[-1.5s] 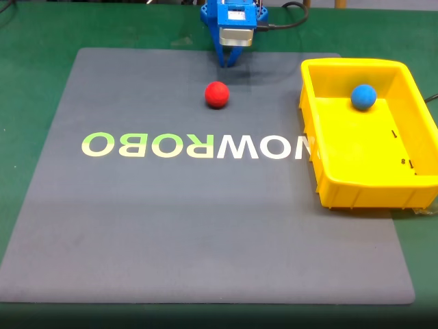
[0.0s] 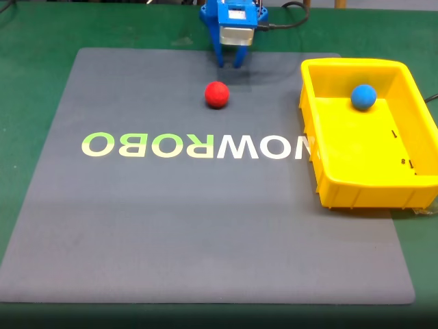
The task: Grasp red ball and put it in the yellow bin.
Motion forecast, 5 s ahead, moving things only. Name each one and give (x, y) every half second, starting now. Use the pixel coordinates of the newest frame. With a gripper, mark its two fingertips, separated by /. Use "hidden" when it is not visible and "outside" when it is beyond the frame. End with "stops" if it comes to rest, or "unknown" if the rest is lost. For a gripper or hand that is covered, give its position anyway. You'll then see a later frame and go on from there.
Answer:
red ball: (217, 95) (217, 95) (217, 95) (217, 95) (217, 95) (217, 95) (213, 95) (211, 94) (215, 84) (241, 61) (306, 66)
blue gripper: (221, 66)/(236, 67) (216, 64)/(265, 61) (204, 64)/(255, 63) (194, 77)/(248, 77) (191, 94)/(244, 93) (198, 101)/(245, 101) (201, 107)/(226, 107) (201, 106)/(221, 106) (204, 94)/(225, 97) (228, 70)/(254, 72) (298, 73)/(325, 73)

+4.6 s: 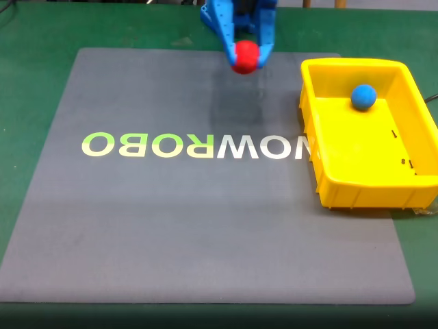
red ball: (246, 57) (321, 68) (374, 78) (370, 118) (357, 146) stops
blue gripper: (233, 65)/(260, 67) (314, 75)/(341, 74) (373, 84)/(395, 81) (390, 77)/(425, 73) (378, 68)/(420, 62) (332, 16)/(379, 13) (270, 32)/(292, 31) (232, 51)/(239, 50) (229, 69)/(235, 69) stops

